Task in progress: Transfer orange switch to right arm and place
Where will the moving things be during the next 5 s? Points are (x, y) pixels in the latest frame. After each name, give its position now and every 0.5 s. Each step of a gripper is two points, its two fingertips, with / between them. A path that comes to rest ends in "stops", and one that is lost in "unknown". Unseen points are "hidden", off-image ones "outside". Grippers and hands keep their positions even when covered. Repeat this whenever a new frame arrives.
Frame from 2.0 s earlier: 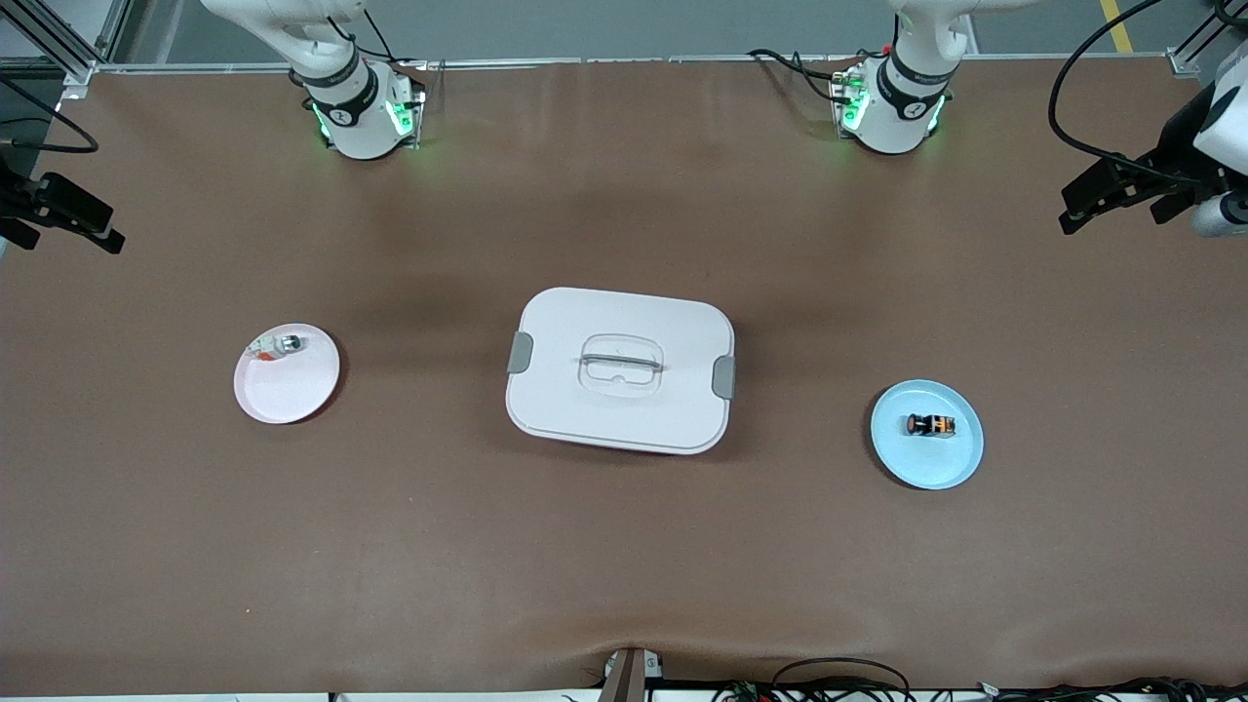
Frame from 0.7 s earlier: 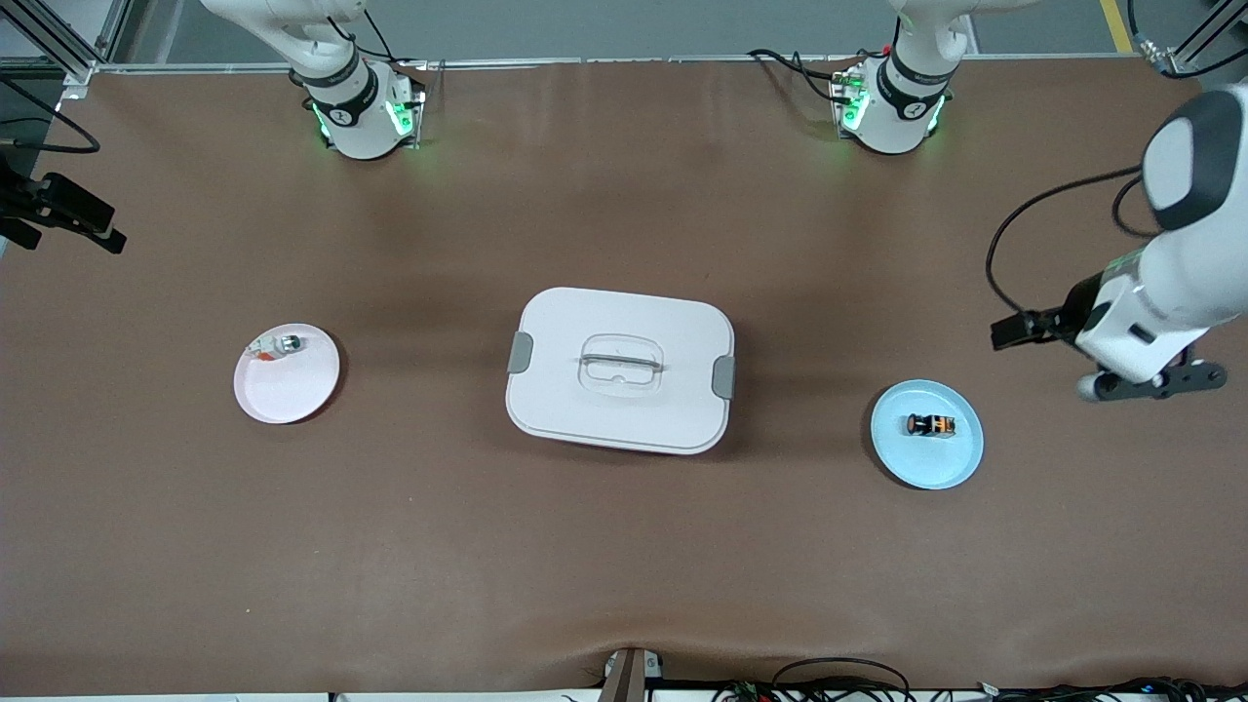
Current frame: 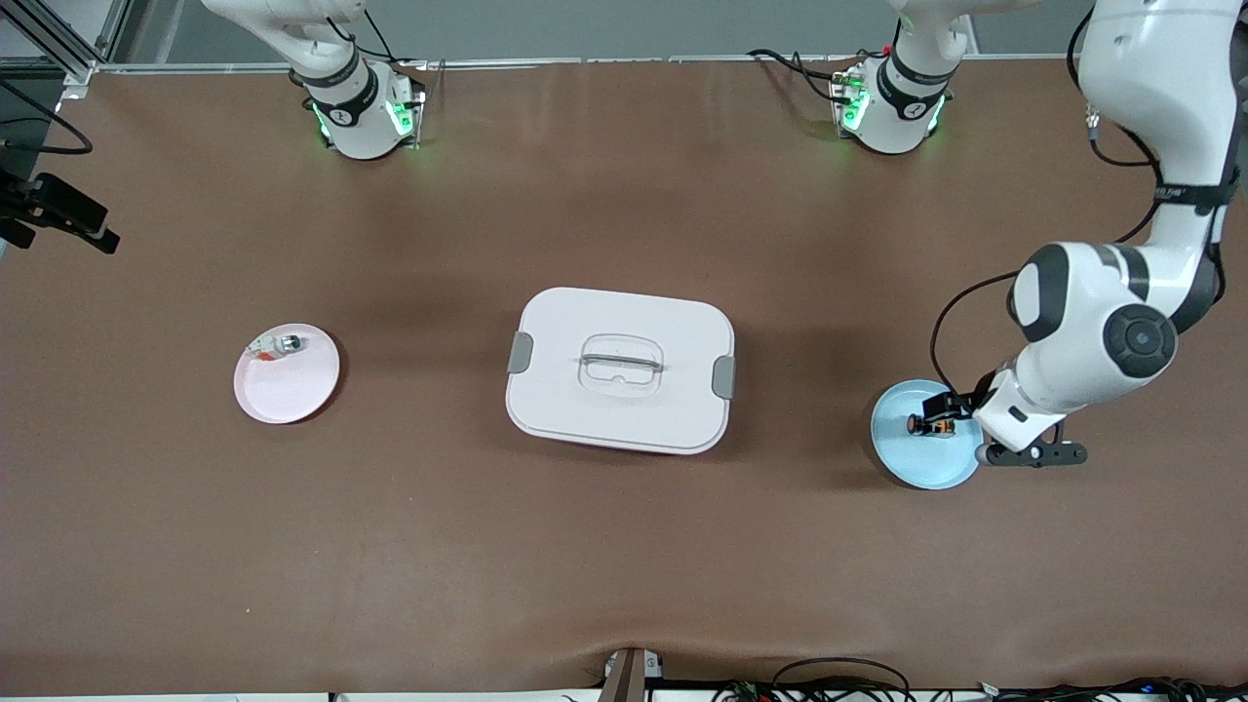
orange and black switch: (932, 425) (932, 425) (932, 425) (932, 425) (932, 422) (931, 415) (930, 408) (879, 383) (773, 357) (654, 328) (563, 313)
robot's left gripper: (932, 418)/(988, 417) (933, 429)/(987, 431) (920, 429)/(972, 432) (908, 426)/(959, 430) (905, 425)/(952, 430) (910, 427)/(948, 433) (914, 414)/(957, 421) (865, 392)/(908, 392) (760, 368)/(801, 354) (643, 334)/(676, 304) (550, 323)/(569, 282)
robot's right gripper: (34, 241)/(112, 246) (36, 242)/(115, 246) (37, 241)/(116, 245) (39, 239)/(117, 244) (39, 239)/(117, 244) (39, 239)/(117, 244) (39, 240)/(117, 244) (38, 240)/(116, 244) (48, 239)/(125, 243) (82, 269)/(154, 273) (122, 293)/(187, 296)

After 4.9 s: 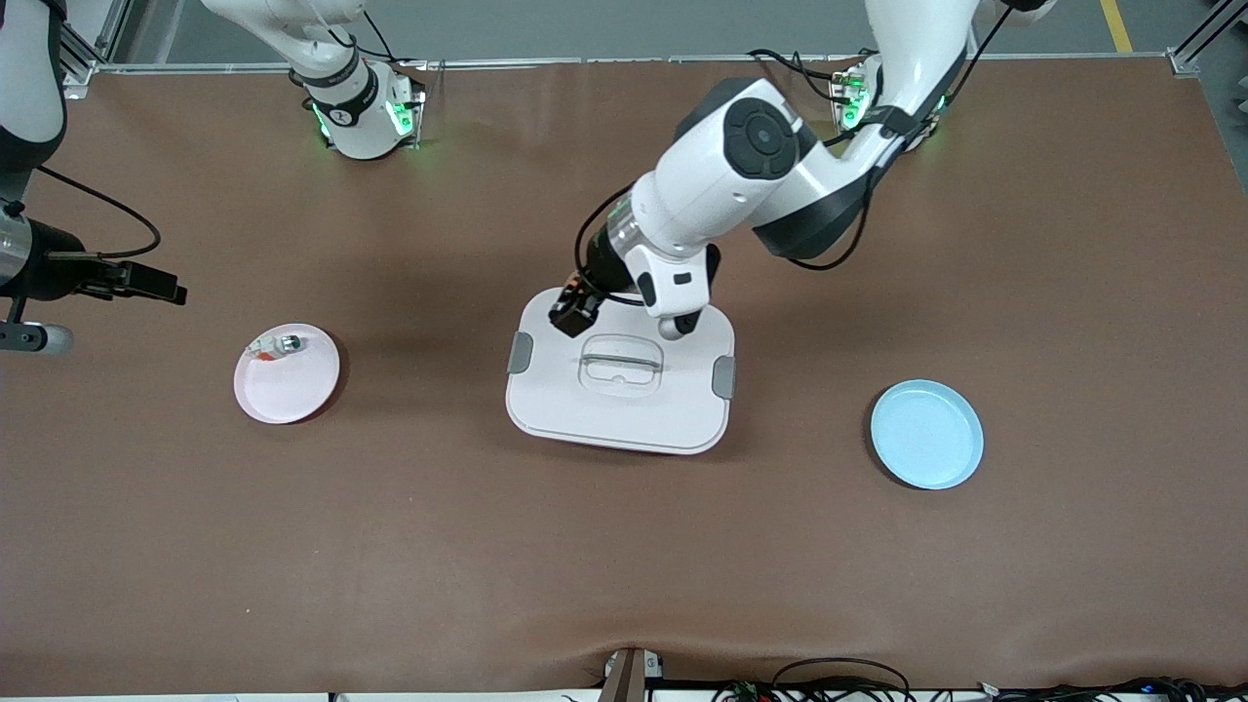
orange and black switch: (567, 314) (528, 303) (504, 295) (501, 293) (498, 290) (497, 289) (497, 290) (497, 291) (497, 293) stops
robot's left gripper: (557, 323)/(578, 283) (512, 320)/(523, 276) (490, 314)/(497, 271) (487, 310)/(495, 269) (487, 309)/(495, 267) (487, 309)/(495, 267) (487, 310)/(496, 268) stops
robot's right gripper: (114, 292)/(181, 296) (227, 306)/(278, 301) (373, 287)/(409, 276) (421, 289)/(453, 272) (466, 281)/(497, 259) (467, 285)/(499, 256) (470, 286)/(501, 259) (476, 293)/(506, 267) (490, 289)/(512, 270) (500, 285)/(513, 273) (500, 287)/(514, 274)

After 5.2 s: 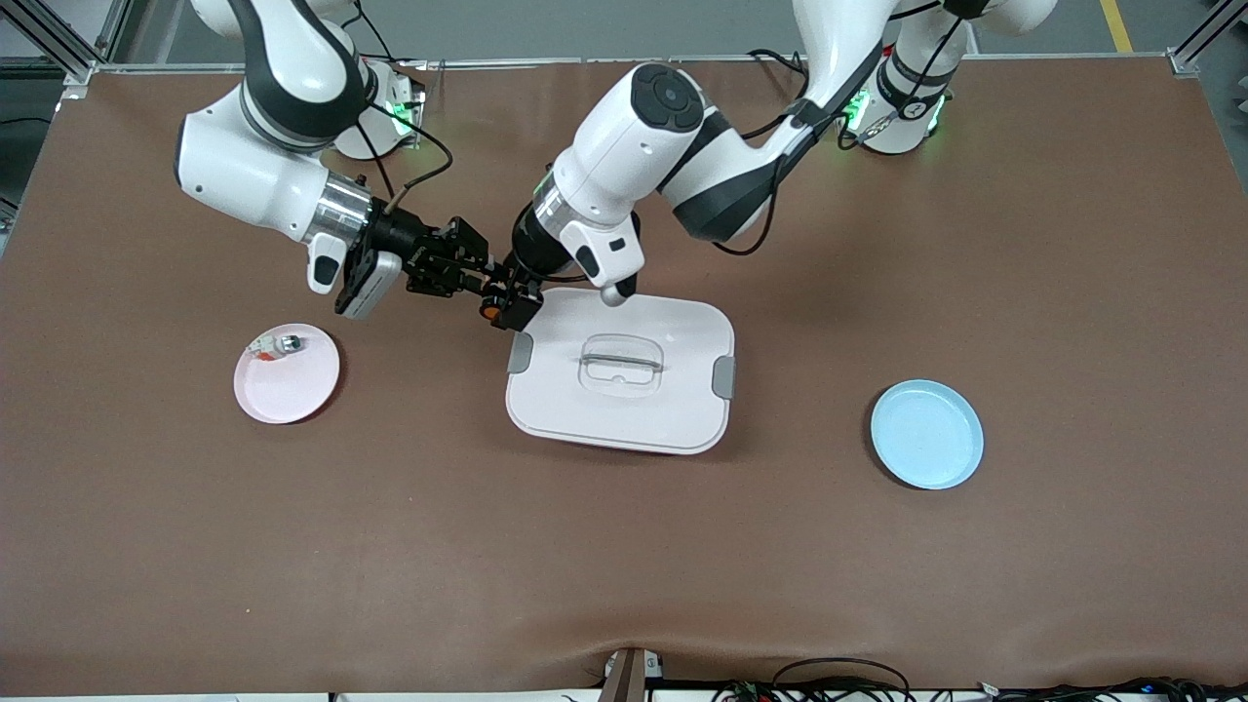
orange and black switch: (493, 304) (458, 308) (390, 316) (334, 325) (302, 339) (283, 362) (287, 372) (287, 376) stops
robot's left gripper: (497, 323)/(507, 268) (571, 346)/(593, 291) (721, 399)/(756, 346) (914, 417)/(965, 371) (1015, 392)/(1083, 353) (1072, 330)/(1155, 300) (1063, 274)/(1149, 252) (1038, 245)/(1120, 228) (1043, 238)/(1127, 226) (1060, 238)/(1145, 229) (1059, 236)/(1144, 229)
robot's right gripper: (494, 291)/(508, 276) (448, 305)/(467, 287) (369, 323)/(384, 301) (313, 334)/(326, 311) (273, 353)/(282, 330) (262, 374)/(270, 352) (268, 385)/(276, 364) (267, 387)/(275, 367) (273, 387)/(281, 367) (274, 391)/(281, 371) (267, 400)/(277, 371)

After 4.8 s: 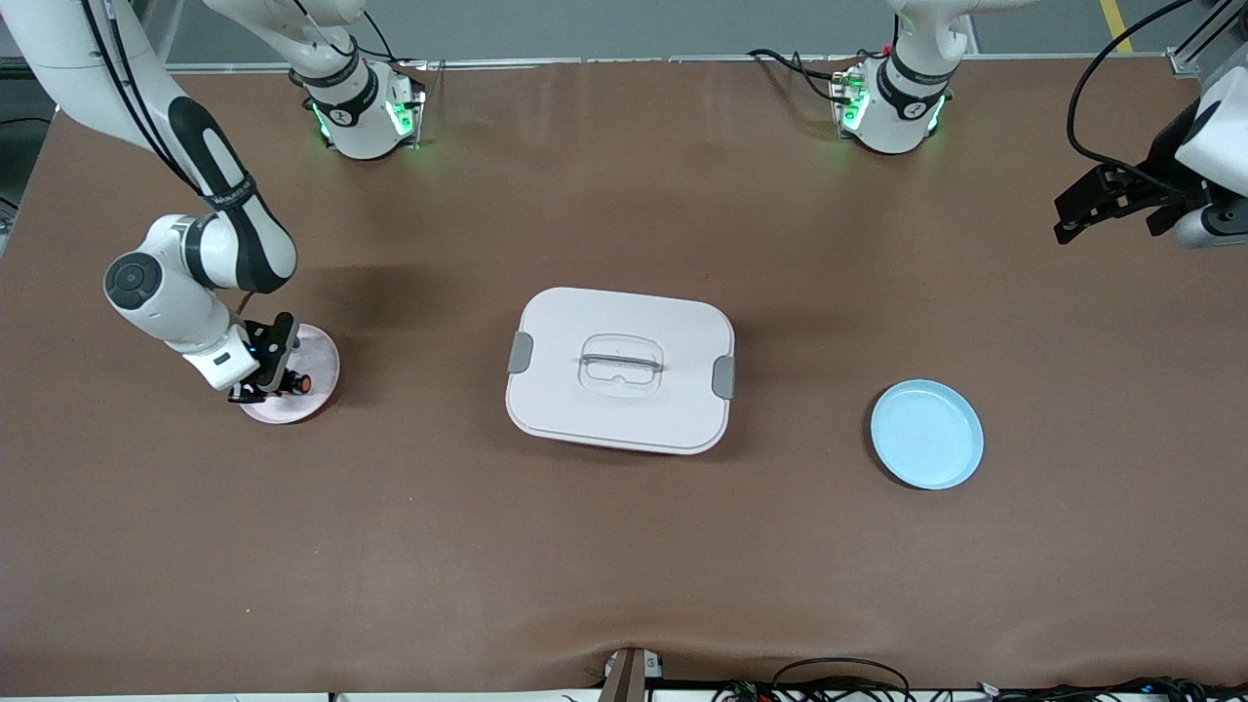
robot's right gripper: (272, 393)/(279, 373) (261, 409)/(277, 364) (232, 395)/(254, 345) (189, 369)/(227, 321) (182, 313)/(237, 275) (138, 275)/(206, 250) (133, 261)/(205, 250) (112, 262)/(188, 254) (72, 264)/(151, 259) (78, 261)/(155, 266) (62, 248)/(142, 256)

